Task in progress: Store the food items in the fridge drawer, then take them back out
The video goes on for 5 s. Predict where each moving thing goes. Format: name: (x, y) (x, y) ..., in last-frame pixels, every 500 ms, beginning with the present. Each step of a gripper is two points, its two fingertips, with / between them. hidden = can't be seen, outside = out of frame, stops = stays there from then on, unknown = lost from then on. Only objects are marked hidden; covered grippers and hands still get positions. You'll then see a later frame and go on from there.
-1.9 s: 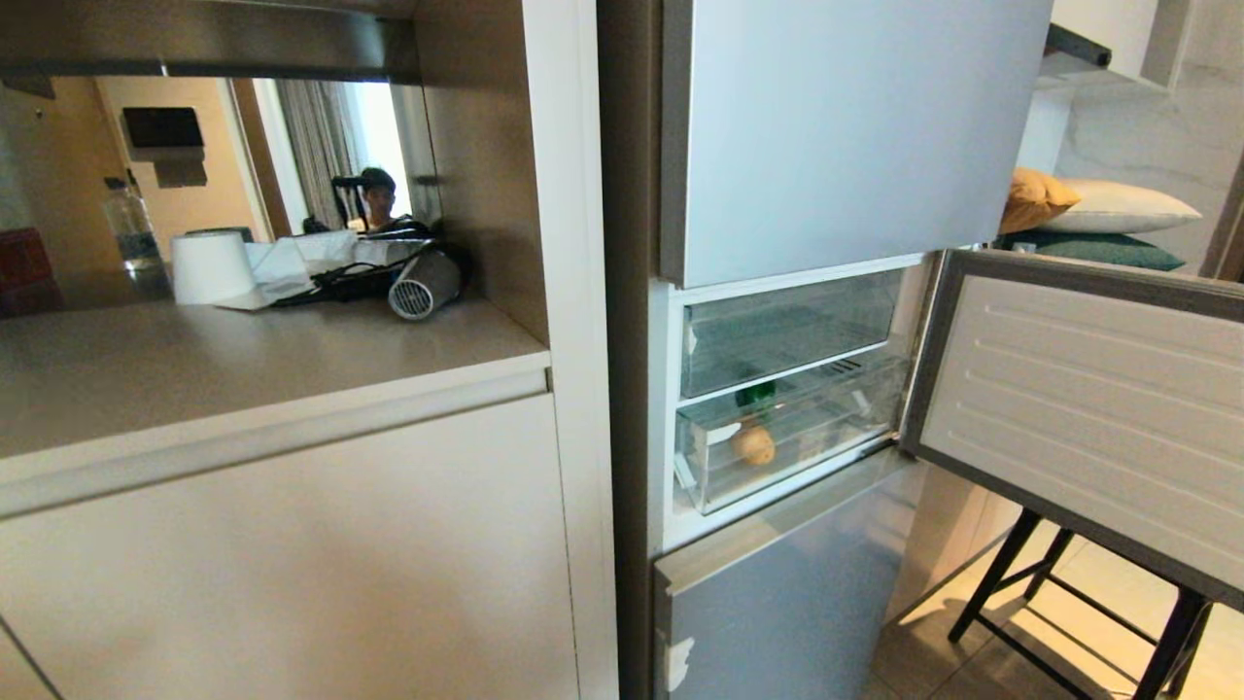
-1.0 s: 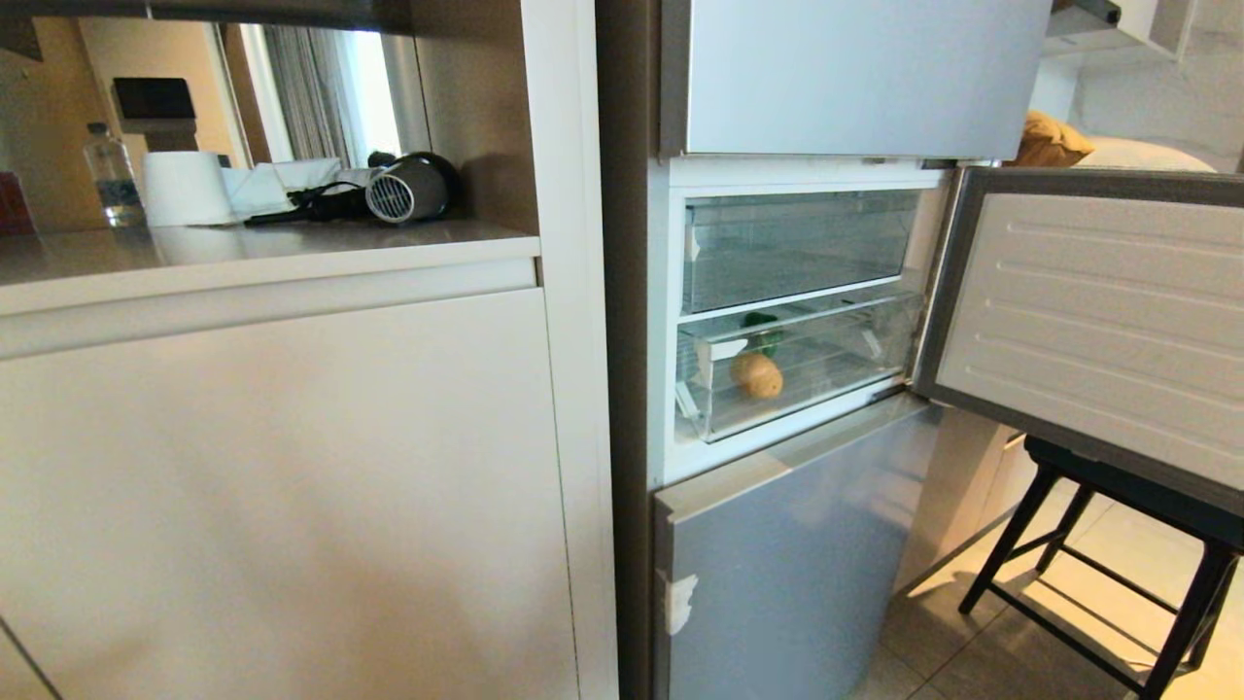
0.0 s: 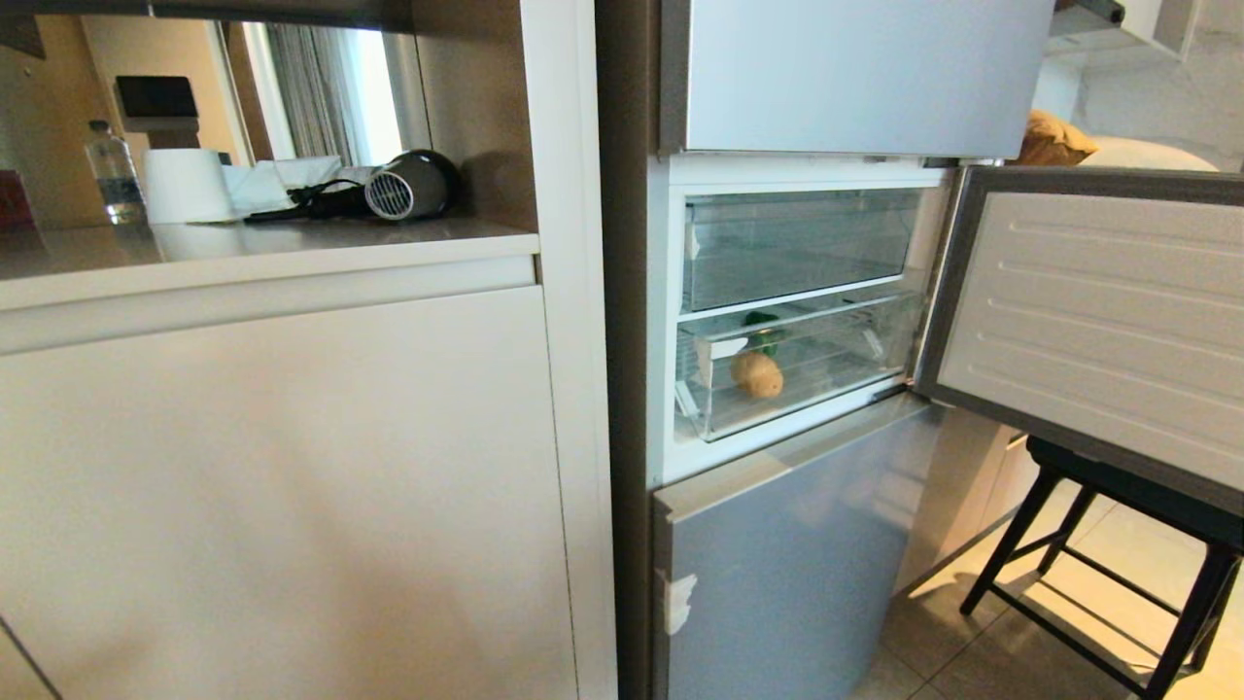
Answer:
silver fridge door with taped edge: (1135, 327) (1094, 330) (1059, 334) (1034, 338) (1034, 338) (1034, 338) (1034, 338) (1034, 338) (1034, 338) (1034, 338) (1021, 351)

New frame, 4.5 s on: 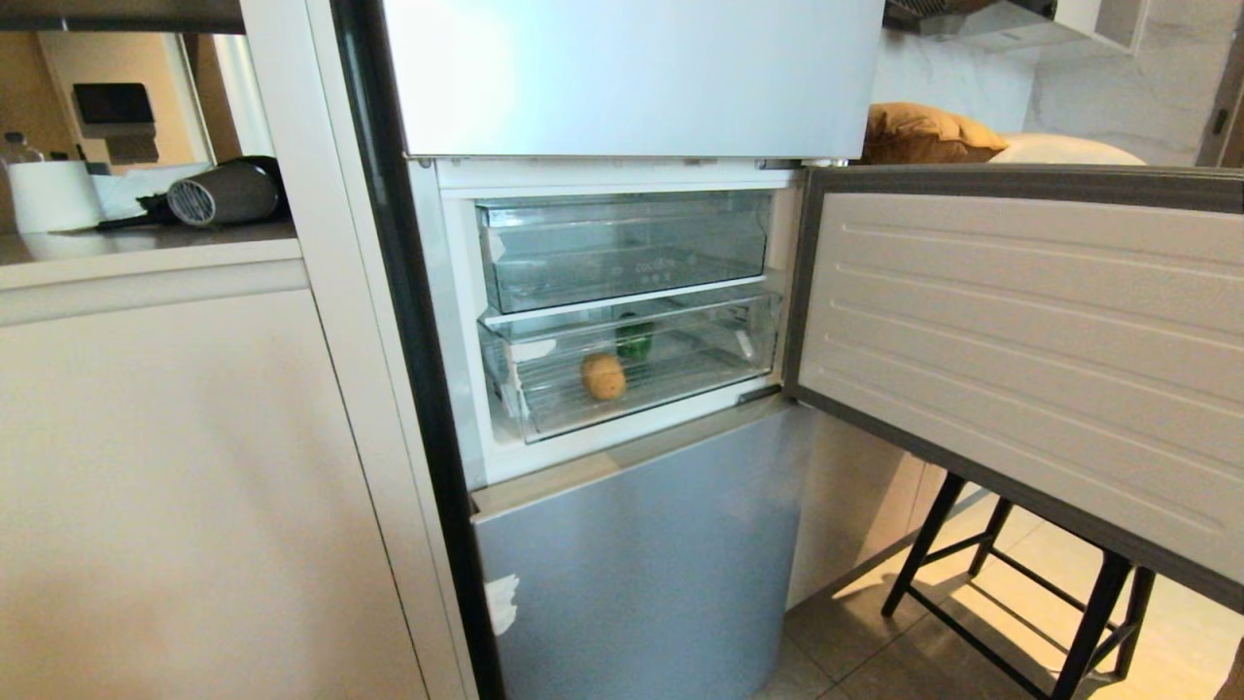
silver fridge door with taped edge: (1034, 338) (1020, 352) (1005, 366) (985, 379) (895, 379) (805, 379) (748, 379) (727, 372) (691, 354) (664, 336) (645, 323)
robot's right gripper: outside outside outside outside (1224, 501)/(1223, 500) (1023, 492)/(1024, 491) (826, 414)/(827, 413) (735, 422)/(736, 421) (654, 348)/(655, 348) (587, 333)/(589, 332) (595, 326)/(597, 326)

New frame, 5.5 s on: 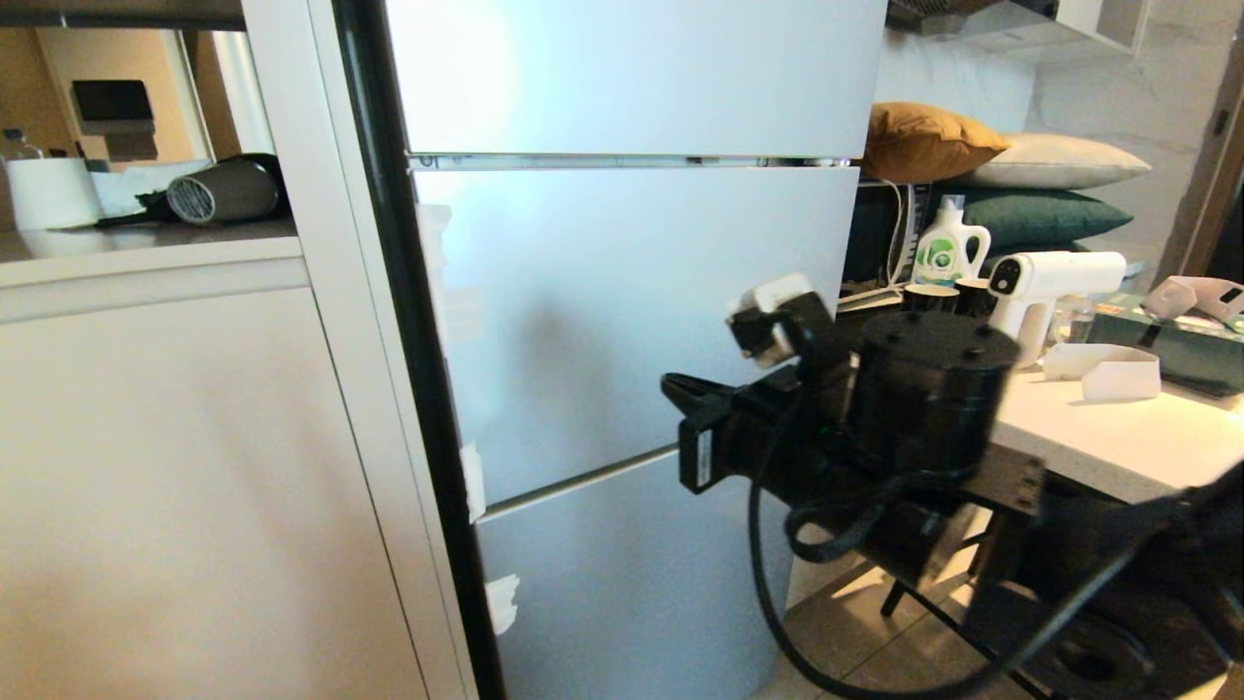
silver fridge door with taped edge: (645, 323) (645, 323) (645, 323) (645, 323) (645, 323) (645, 323) (721, 322) (855, 325) (976, 333) (1024, 336) (1024, 336)
robot's right gripper: (679, 376)/(681, 375) (1093, 378)/(1096, 377) outside outside outside stops

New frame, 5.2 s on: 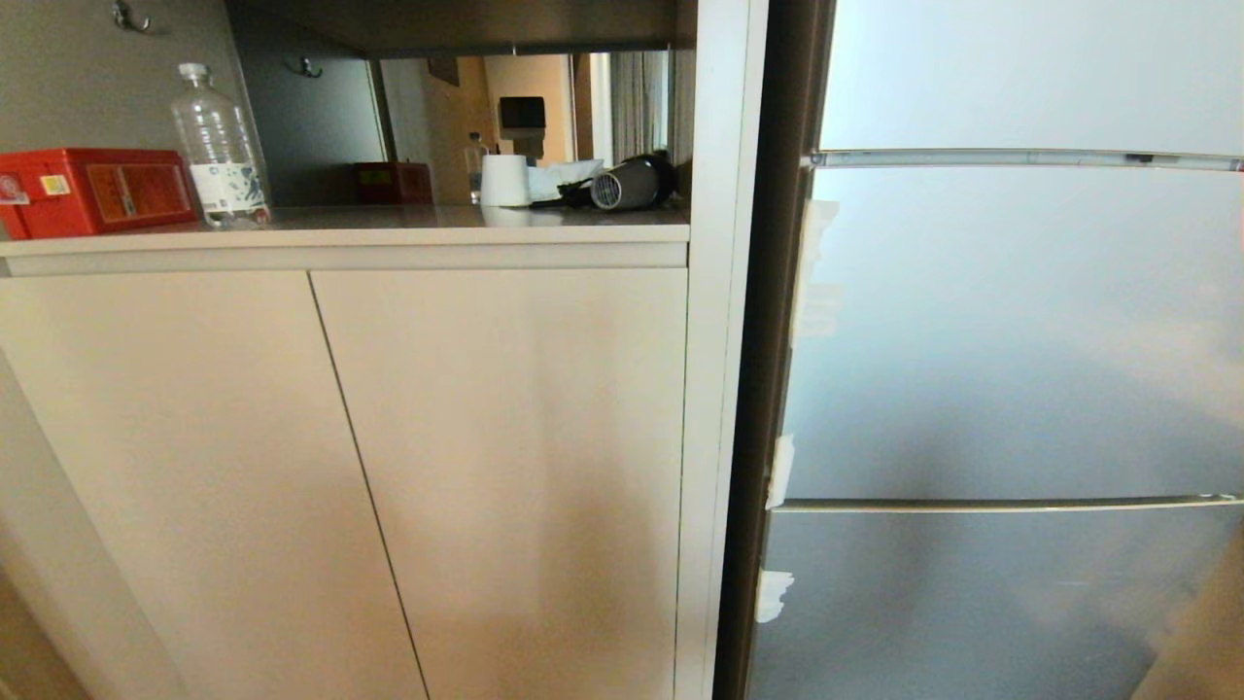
silver fridge door with taped edge: (1024, 336) (974, 330) (768, 319) (601, 326) (559, 327) stops
robot's left gripper: outside outside outside outside outside outside (33, 602)/(36, 604) (302, 360)/(306, 359) (291, 314)/(295, 314) (305, 305)/(308, 304) (320, 288)/(324, 288)

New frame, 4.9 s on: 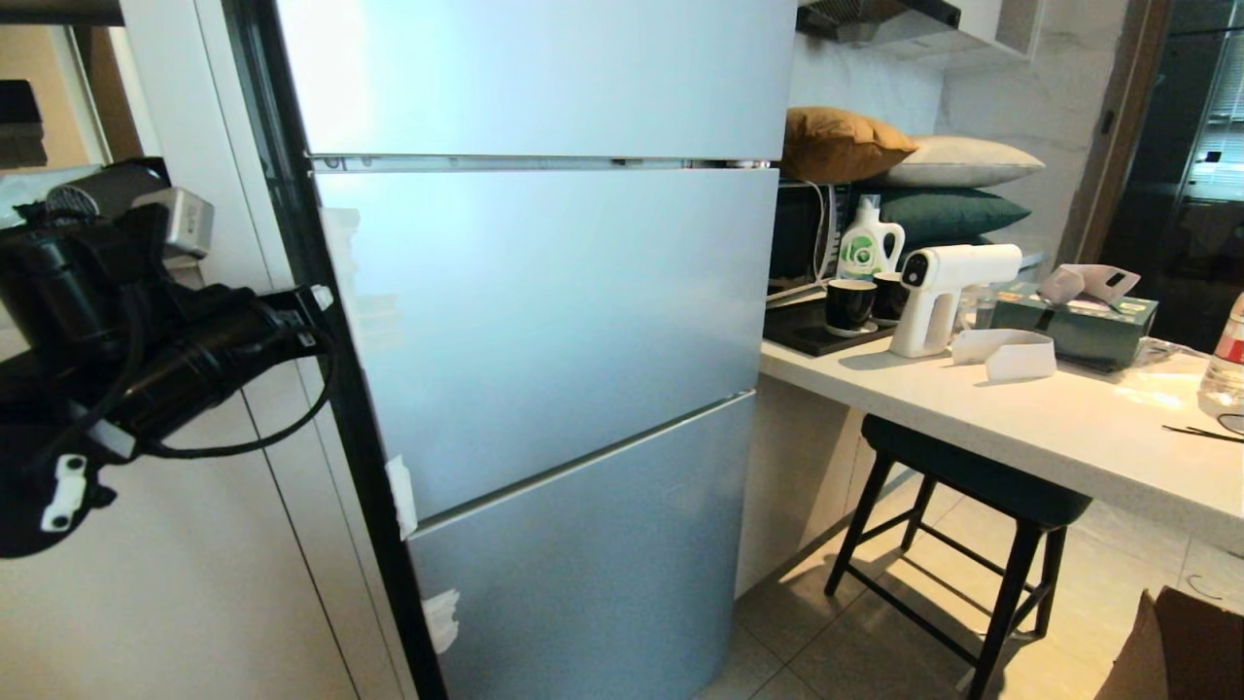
silver fridge door with taped edge: (564, 327) (564, 327) (574, 332) (600, 346) (711, 368) (867, 376) (937, 367) (946, 355) (954, 343) stops
robot's left gripper: (318, 288)/(322, 287) (349, 296)/(353, 296) (391, 308)/(394, 308) (440, 330)/(443, 330) (540, 398)/(543, 400) (517, 452)/(521, 455) (505, 482)/(508, 484) (409, 395)/(413, 396) outside outside outside

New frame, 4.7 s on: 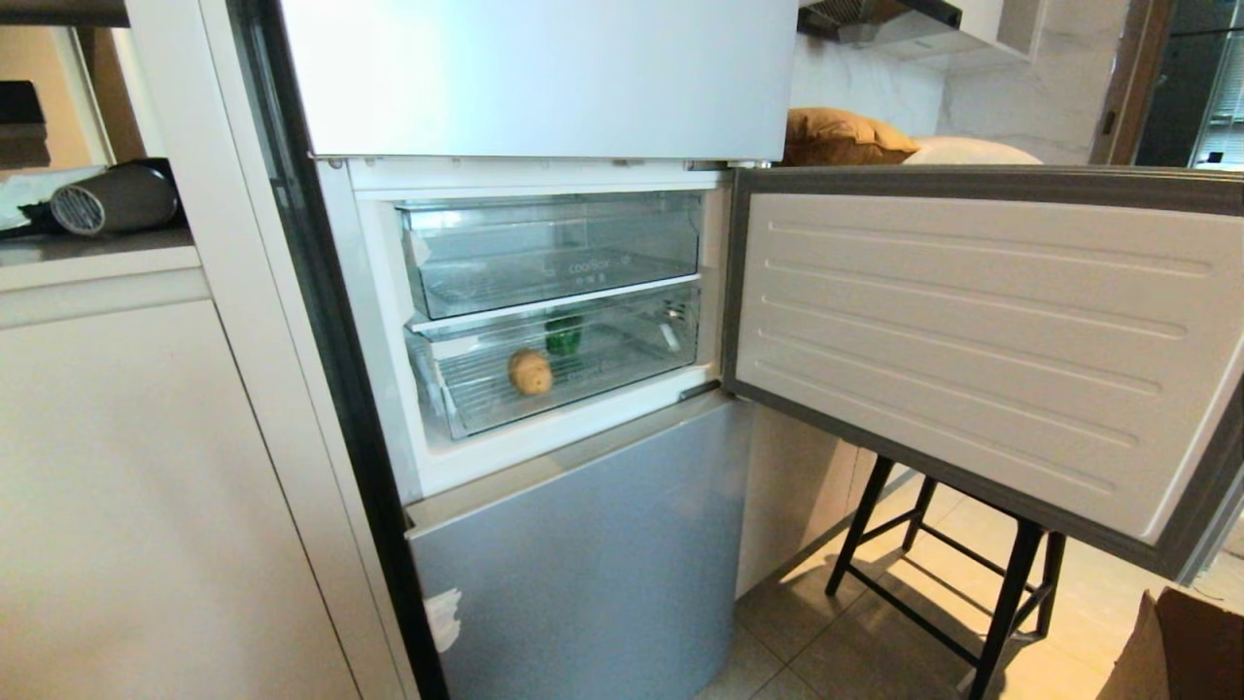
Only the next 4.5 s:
robot's right gripper: outside outside outside outside outside (1025, 396)/(1027, 395) (805, 344)/(807, 344) (729, 357)/(730, 357) (774, 363)/(776, 362) (852, 400)/(853, 399)

